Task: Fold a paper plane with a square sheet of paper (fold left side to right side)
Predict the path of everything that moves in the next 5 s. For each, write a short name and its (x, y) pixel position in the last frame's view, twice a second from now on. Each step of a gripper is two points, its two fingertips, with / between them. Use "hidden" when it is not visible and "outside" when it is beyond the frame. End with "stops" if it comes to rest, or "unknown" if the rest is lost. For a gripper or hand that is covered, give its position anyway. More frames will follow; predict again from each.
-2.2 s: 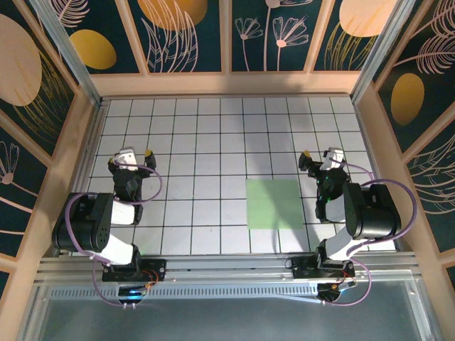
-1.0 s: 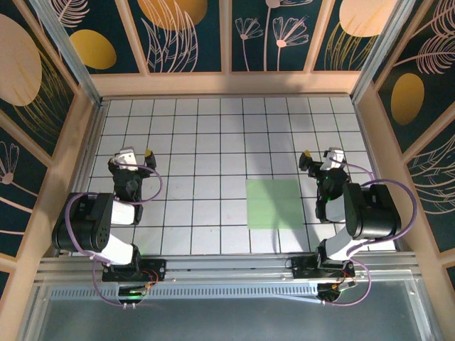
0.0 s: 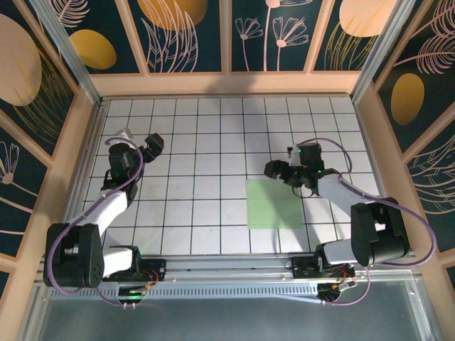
green square paper sheet: (274, 204) (274, 204) (258, 189) (241, 172) (233, 164) (233, 165) (233, 165) (233, 164) (230, 163) (232, 159) (243, 149)
robot's left gripper: (139, 147)/(157, 136) (173, 158)/(188, 148) (166, 154)/(183, 145) (166, 155)/(182, 146) (182, 159)/(190, 156) (213, 162)/(216, 161) (214, 174)/(215, 174) (214, 174)/(215, 174) (214, 173)/(215, 173) (205, 167)/(210, 164) (190, 147)/(199, 142)
robot's right gripper: (266, 170)/(280, 176) (257, 192)/(271, 197) (248, 184)/(260, 190) (223, 159)/(234, 165) (220, 152)/(233, 157) (237, 137)/(257, 139) (234, 148)/(254, 147) (230, 152)/(250, 150) (227, 160)/(240, 159) (230, 159)/(236, 159) (234, 139)/(239, 139)

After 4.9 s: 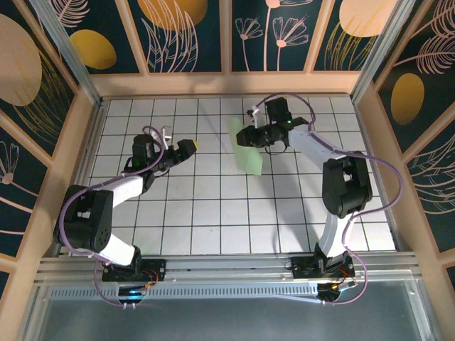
green square paper sheet: (246, 148) (229, 152) (228, 154) (231, 150) (229, 144) (225, 141) (222, 141) (223, 143) (224, 156) (225, 173) (224, 174)
robot's left gripper: (187, 151)/(197, 145) (192, 134)/(199, 136) (189, 137)/(199, 137) (180, 140)/(192, 138) (190, 142)/(197, 141) (204, 139)/(210, 141) (209, 137)/(212, 141) (210, 139)/(211, 141) (212, 147)/(212, 147) (212, 168)/(212, 168) (210, 170)/(213, 169)
robot's right gripper: (236, 142)/(241, 143) (227, 137)/(228, 136) (228, 136)/(229, 136) (231, 133)/(232, 133) (231, 126)/(231, 126) (230, 118)/(230, 119) (231, 117)/(231, 118) (237, 117)/(237, 117) (248, 125)/(253, 127) (244, 157)/(246, 157) (243, 172)/(244, 173)

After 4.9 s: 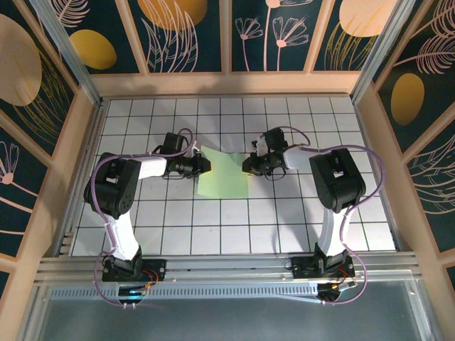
green square paper sheet: (224, 174) (226, 173) (234, 173) stops
robot's left gripper: (211, 170)/(212, 169) (212, 168)/(218, 164) (226, 161)/(232, 156) (227, 165)/(234, 161) (228, 165)/(233, 161) (226, 164)/(233, 160) (216, 166)/(226, 162) (221, 173)/(230, 170) stops
robot's right gripper: (242, 171)/(243, 171) (243, 173)/(245, 174) (242, 173)/(245, 174) (244, 172)/(247, 173) (243, 159)/(250, 164) (239, 168)/(239, 168) (244, 173)/(244, 174) (243, 175)/(244, 175) (244, 174)/(249, 177) (258, 162)/(265, 165) (258, 162)/(265, 165)

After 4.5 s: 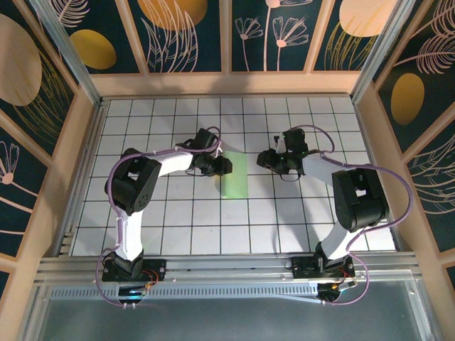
robot's left gripper: (223, 173)/(230, 172) (223, 173)/(230, 172) (223, 173)/(231, 172) (223, 173)/(231, 172) (223, 173)/(231, 172) (222, 173)/(231, 172) (222, 173)/(231, 172) (221, 172)/(232, 171) (216, 163)/(223, 163) (233, 172)/(236, 172) (227, 176)/(229, 176)
robot's right gripper: (258, 162)/(265, 165) (258, 162)/(265, 165) (258, 162)/(265, 165) (255, 164)/(262, 167) (251, 168)/(257, 171) (247, 172)/(251, 174) (243, 177)/(243, 177) stops

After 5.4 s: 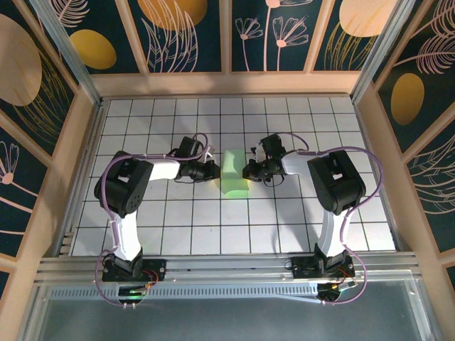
robot's left gripper: (219, 176)/(221, 175) (226, 172)/(227, 172) (231, 177)/(231, 177) (230, 178)/(231, 178) (231, 178)/(231, 178) (231, 178)/(231, 178) (231, 178)/(231, 178) (225, 189)/(225, 189) (230, 180)/(231, 180) (231, 189)/(232, 189) (226, 197)/(227, 197)
robot's right gripper: (243, 178)/(243, 178) (243, 178)/(243, 178) (243, 178)/(243, 178) (243, 178)/(243, 178) (242, 173)/(242, 173) (233, 164)/(233, 164) stops

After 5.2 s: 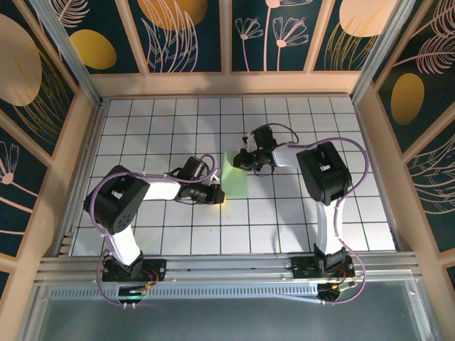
robot's left gripper: (225, 201)/(225, 201) (225, 179)/(225, 179) (227, 179)/(227, 179) (226, 180)/(226, 180) (226, 180)/(226, 180) (232, 172)/(232, 172) (229, 172)/(229, 172) (223, 162)/(224, 162) (219, 153)/(219, 153) (218, 151)/(218, 151) (222, 164)/(222, 164)
robot's right gripper: (234, 166)/(234, 166) (234, 166)/(234, 166) (234, 166)/(234, 166) (238, 165)/(238, 165) (237, 189)/(237, 189) stops

